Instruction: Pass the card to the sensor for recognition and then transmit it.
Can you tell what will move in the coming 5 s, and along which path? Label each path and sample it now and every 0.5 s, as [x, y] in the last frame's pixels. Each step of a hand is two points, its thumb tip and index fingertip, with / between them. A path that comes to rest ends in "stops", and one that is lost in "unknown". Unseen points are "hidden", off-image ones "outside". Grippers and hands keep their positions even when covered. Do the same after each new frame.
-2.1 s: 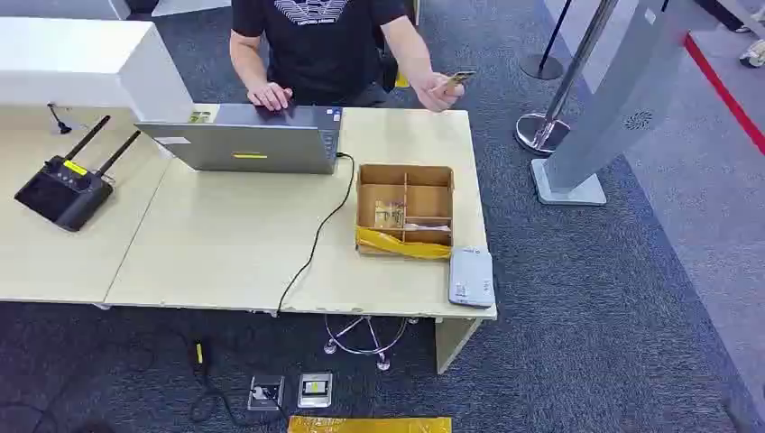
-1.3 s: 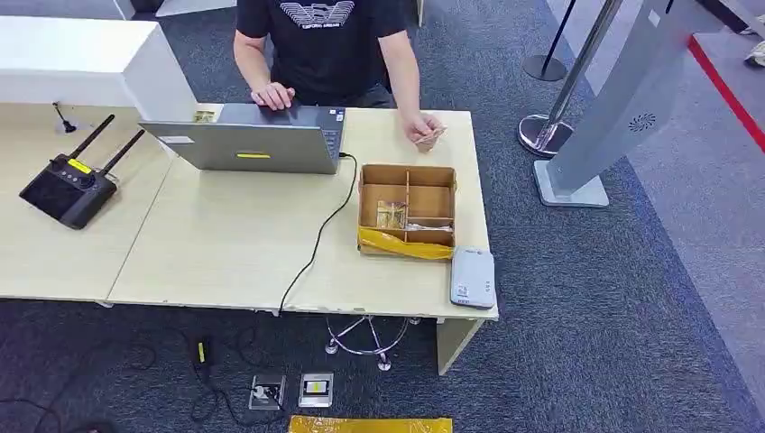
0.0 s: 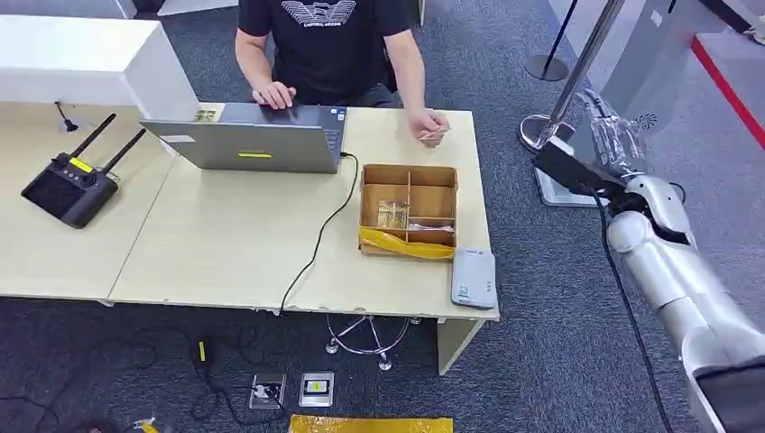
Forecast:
gold card: [433, 134] [454, 148] [476, 161] [482, 152] [491, 154] [498, 165] [505, 178] [504, 194] [509, 206] [507, 213] [509, 225]
human hand on the right: [433, 129]/[447, 128] [449, 141]/[464, 139] [465, 152]/[481, 150] [475, 147]/[489, 146] [464, 146]/[474, 144] [444, 148]/[454, 147] [422, 150]/[433, 151] [417, 151]/[429, 151] [417, 151]/[428, 152] [416, 151]/[426, 152] [410, 153]/[418, 154]
five-fingered robot hand: [562, 138]/[578, 94] [525, 150]/[537, 98] [489, 161]/[496, 101] [488, 158]/[484, 124] [489, 161]/[490, 139] [495, 172]/[497, 153] [502, 185]/[504, 167] [501, 201]/[503, 182] [506, 213]/[508, 194] [503, 220]/[506, 202] [506, 232]/[508, 214]

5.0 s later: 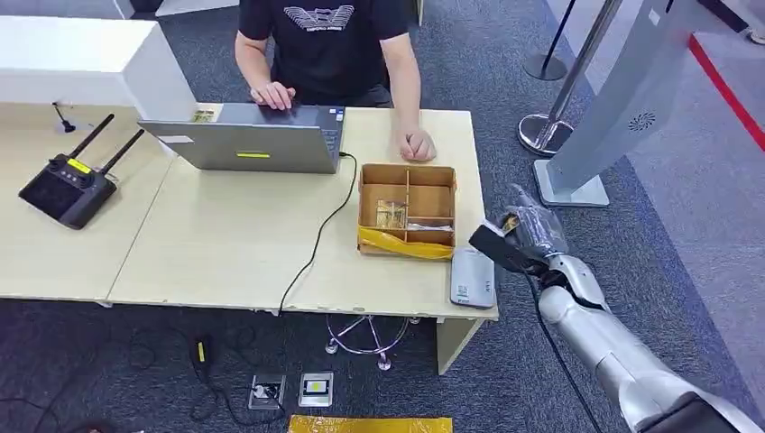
gold card: [509, 225] [520, 243] [516, 262] [507, 268] [497, 275] [492, 277] [490, 275] [495, 263] [506, 257] [512, 256] [518, 248]
human hand on the right: [410, 153]/[418, 154] [408, 153]/[416, 155] [408, 153]/[416, 155] [408, 153]/[416, 155] [408, 153]/[416, 155] [407, 153]/[416, 155] [406, 153]/[415, 155] [396, 157]/[403, 158] stops
five-fingered robot hand: [506, 232]/[508, 214] [516, 249]/[519, 232] [513, 268]/[515, 251] [503, 274]/[504, 257] [494, 281]/[493, 263] [489, 283]/[488, 265] [486, 281]/[485, 263] [491, 270]/[490, 252] [502, 264]/[502, 246] [509, 263]/[509, 245] [514, 255]/[516, 237]

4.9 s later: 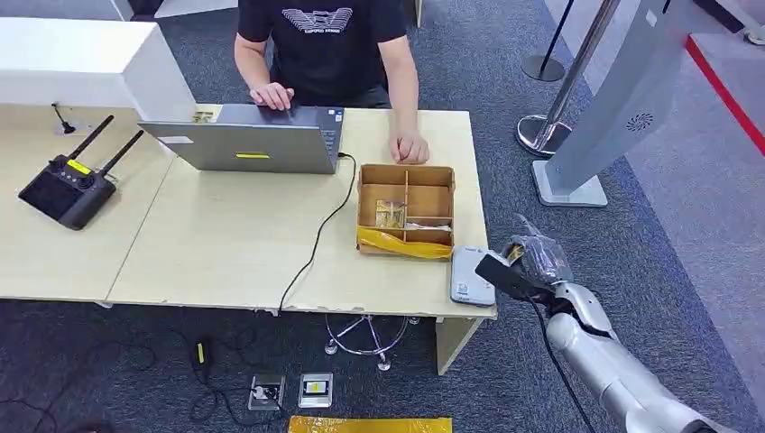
gold card: [514, 255] [534, 220] [549, 182] [519, 152] [496, 153] [474, 154] [467, 154] [411, 127] [392, 146] [387, 147] [391, 135]
human hand on the right: [396, 157]/[403, 158] [396, 157]/[403, 158] [396, 157]/[403, 158] [396, 157]/[403, 158] [412, 152]/[426, 157] [429, 147]/[448, 156] [438, 145]/[454, 155] [408, 117]/[417, 110] [384, 132]/[392, 136] [382, 133]/[393, 140] [375, 127]/[386, 133]
five-fingered robot hand: [510, 262]/[512, 244] [531, 227]/[532, 209] [545, 189]/[546, 171] [515, 159]/[518, 140] [493, 160]/[495, 141] [472, 161]/[472, 142] [465, 161]/[466, 142] [447, 177]/[460, 112] [441, 173]/[457, 109] [466, 170]/[482, 111] [494, 191]/[518, 127]

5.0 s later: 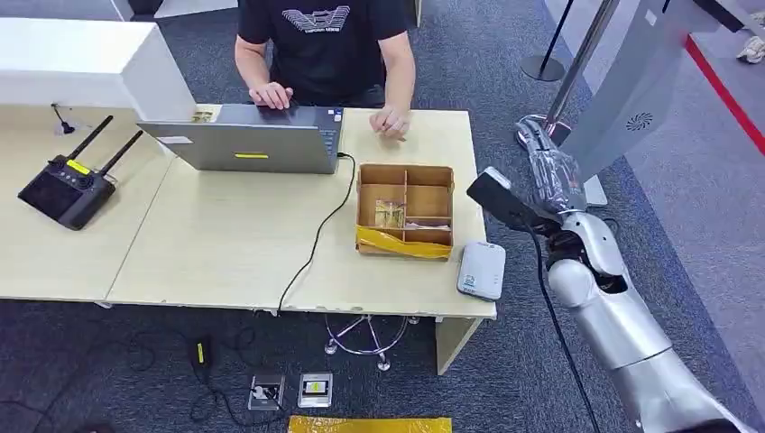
gold card: [391, 135] [393, 136] [403, 132] [406, 131] [406, 133] [403, 138] [399, 145] [397, 148] stops
human hand on the right: [375, 127]/[386, 133] [369, 132]/[381, 136] [380, 126]/[390, 131] [386, 124]/[398, 126] [392, 127]/[403, 125] [393, 131]/[404, 129] [392, 134]/[401, 135] stops
five-fingered robot hand: [494, 191]/[518, 127] [478, 227]/[513, 142] [458, 238]/[490, 155] [438, 240]/[468, 165] [428, 239]/[458, 170] [425, 240]/[455, 174] [423, 242]/[453, 177] [421, 243]/[451, 180] [419, 244]/[447, 184] [410, 248]/[438, 190] [405, 251]/[432, 199]

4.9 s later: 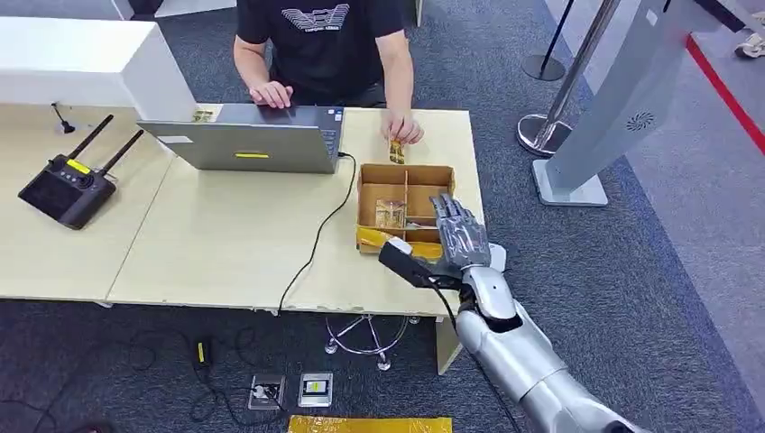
human hand on the right: [388, 136]/[399, 140] [387, 137]/[398, 141] [387, 138]/[398, 141] [387, 138]/[398, 141] [387, 138]/[398, 141] [383, 138]/[393, 143] [376, 142]/[385, 146] stops
five-fingered robot hand: [405, 250]/[432, 197] [406, 253]/[434, 204] [410, 253]/[440, 202] [407, 250]/[437, 199] [402, 250]/[430, 198] [398, 247]/[425, 194] [397, 246]/[424, 193] [398, 246]/[426, 194] [399, 247]/[427, 196] [412, 242]/[425, 211] [424, 233]/[426, 217]

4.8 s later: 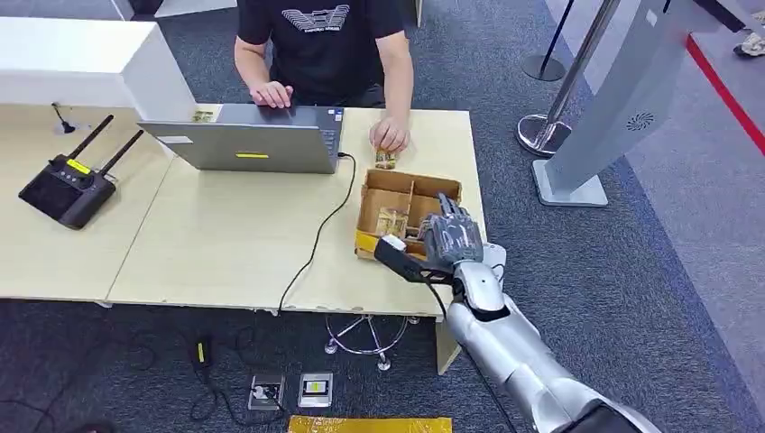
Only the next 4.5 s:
thin white packet: [426, 233] [428, 221] [431, 209] [430, 177] [428, 140] [420, 129] [420, 125] [420, 121] [406, 102] [390, 118]
human hand on the right: [375, 142]/[384, 148] [370, 143]/[378, 150] [364, 143]/[372, 153] [372, 131]/[379, 140] [382, 115]/[390, 123] [414, 130]/[427, 129] [414, 123]/[427, 118] [414, 115]/[427, 106] [406, 99]/[421, 96] [385, 114]/[387, 126]
five-fingered robot hand: [422, 238]/[424, 222] [427, 226]/[428, 209] [432, 213]/[432, 196] [434, 177]/[432, 162] [435, 135]/[432, 122] [424, 127]/[423, 111] [423, 127]/[422, 110] [421, 127]/[421, 109] [397, 151]/[424, 81] [397, 135]/[433, 87]

